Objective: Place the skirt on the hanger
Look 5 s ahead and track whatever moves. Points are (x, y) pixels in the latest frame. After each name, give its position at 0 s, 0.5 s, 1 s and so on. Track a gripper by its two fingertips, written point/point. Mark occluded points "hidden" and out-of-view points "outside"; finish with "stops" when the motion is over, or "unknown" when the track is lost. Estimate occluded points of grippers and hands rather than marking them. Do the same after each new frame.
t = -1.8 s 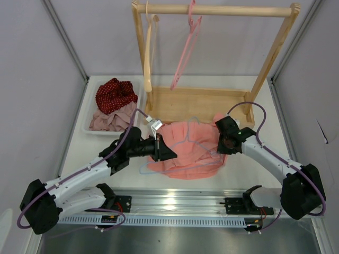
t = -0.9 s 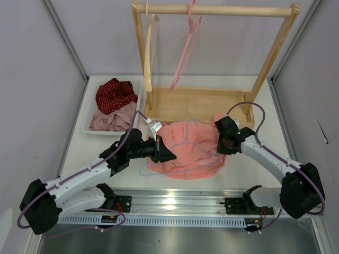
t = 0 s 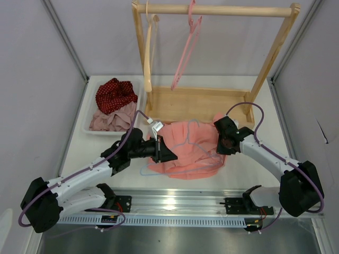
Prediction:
salmon pink skirt: (189, 149) (189, 149) (189, 149) (189, 149) (189, 149) (190, 150) (195, 152) (197, 153) (200, 155) (201, 155) (203, 156)
light blue wire hanger: (185, 157) (186, 156) (186, 155) (186, 156) (186, 159) (187, 161) (193, 162) (197, 163) (198, 166) (200, 167) (202, 167)
robot's left gripper: (177, 157)/(177, 157) (178, 157)/(178, 157) (179, 155)/(179, 155) (178, 155)/(178, 155) (179, 159)/(179, 159) (180, 162)/(180, 162) (187, 164)/(187, 164) (190, 165)/(190, 165) (190, 168)/(190, 168) (190, 171)/(190, 171) (193, 171)/(193, 171)
robot's right gripper: (221, 153)/(221, 153) (221, 153)/(221, 153) (221, 153)/(221, 153) (220, 153)/(220, 153) (219, 154)/(219, 154) (219, 155)/(219, 155) (221, 159)/(222, 159) (220, 159)/(225, 160) (220, 155)/(228, 157) (211, 148)/(221, 149) (192, 145)/(202, 144)

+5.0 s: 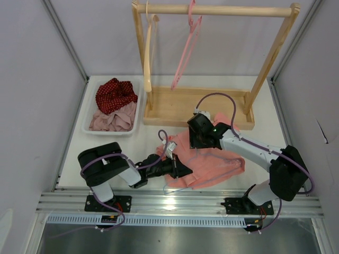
salmon pink skirt: (203, 156) (204, 156) (206, 156) (206, 157) (206, 157) (206, 157) (206, 157) (206, 157) (204, 156) (201, 154) (196, 152)
light blue wire hanger: (202, 167) (202, 167) (203, 168) (202, 169) (202, 171) (203, 171) (204, 171) (206, 171) (208, 170) (210, 166) (212, 158)
robot's left gripper: (193, 171)/(193, 171) (194, 170)/(194, 170) (195, 169)/(195, 170) (189, 160)/(195, 162) (172, 158)/(183, 159) (172, 160)/(183, 161) (178, 160)/(180, 160) (179, 158)/(179, 158) (175, 153)/(175, 153) (167, 148)/(167, 148) (160, 150)/(160, 150)
robot's right gripper: (192, 145)/(202, 144) (195, 148)/(198, 148) (201, 149)/(201, 149) (199, 151)/(200, 151) (200, 151)/(201, 151) (201, 151)/(202, 151) (203, 151)/(204, 151) (206, 151)/(206, 151) (210, 152)/(211, 152) (212, 146)/(213, 146) (216, 133)/(217, 134)

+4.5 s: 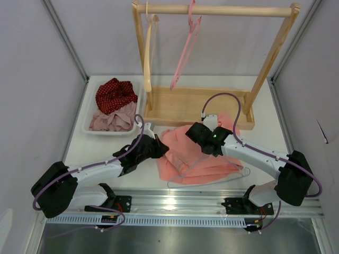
salmon pink skirt: (201, 154) (196, 152) (192, 151) stops
light blue wire hanger: (210, 166) (212, 158) (213, 152) (214, 151) (213, 150) (212, 150) (212, 152) (212, 152) (212, 152) (211, 153) (209, 153)
robot's left gripper: (168, 148)/(168, 148) (160, 150)/(160, 150) (159, 153)/(159, 153) (159, 153)/(159, 153) (155, 153)/(159, 153) (159, 152)/(170, 155) (159, 166)/(171, 173) (163, 168)/(175, 176) (166, 166)/(175, 172) (169, 162)/(170, 163) (170, 160)/(171, 160)
robot's right gripper: (211, 147)/(212, 147) (215, 134)/(216, 134) (222, 132)/(223, 132) (221, 131)/(222, 131) (221, 131)/(222, 131) (221, 131)/(222, 132) (219, 131)/(223, 133) (216, 129)/(223, 132) (213, 126)/(221, 129) (203, 139)/(205, 139) (187, 164)/(188, 163)

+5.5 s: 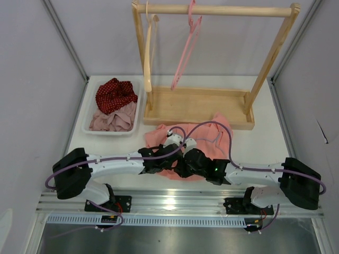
light blue wire hanger: (207, 155) (203, 156) (201, 156) stops
robot's left gripper: (168, 160)/(169, 160) (162, 162)/(162, 162) (159, 162)/(159, 162) (169, 156)/(169, 156) (167, 159)/(167, 159) (166, 160)/(166, 160) (164, 161)/(165, 161) (163, 160)/(167, 162) (173, 161)/(175, 162) (171, 156)/(174, 156) (171, 153)/(175, 153)
robot's right gripper: (174, 170)/(175, 169) (167, 167)/(171, 165) (164, 165)/(166, 164) (170, 172)/(173, 171) (172, 167)/(176, 166) (170, 163)/(172, 162) (175, 157)/(175, 157) (173, 152)/(173, 152) (173, 153)/(173, 153) (176, 151)/(176, 151) (177, 151)/(177, 151)

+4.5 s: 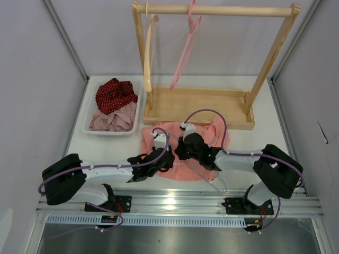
robot's left gripper: (171, 156)/(174, 156) (171, 153)/(175, 153) (172, 151)/(175, 151) (174, 151)/(176, 151) (176, 151)/(176, 151) (178, 154)/(178, 154) (175, 153)/(175, 153) (166, 145)/(166, 145) (165, 146)/(165, 146) (160, 144)/(160, 144) (159, 143)/(159, 143)

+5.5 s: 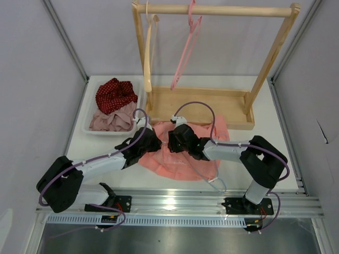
robot's left gripper: (160, 141)/(160, 141) (162, 141)/(162, 141) (159, 141)/(164, 141) (167, 152)/(169, 152) (166, 154)/(171, 155) (167, 153)/(171, 154) (169, 153)/(171, 153) (170, 152)/(170, 152) (167, 146)/(167, 146) (162, 143)/(162, 143) (162, 142)/(162, 142)

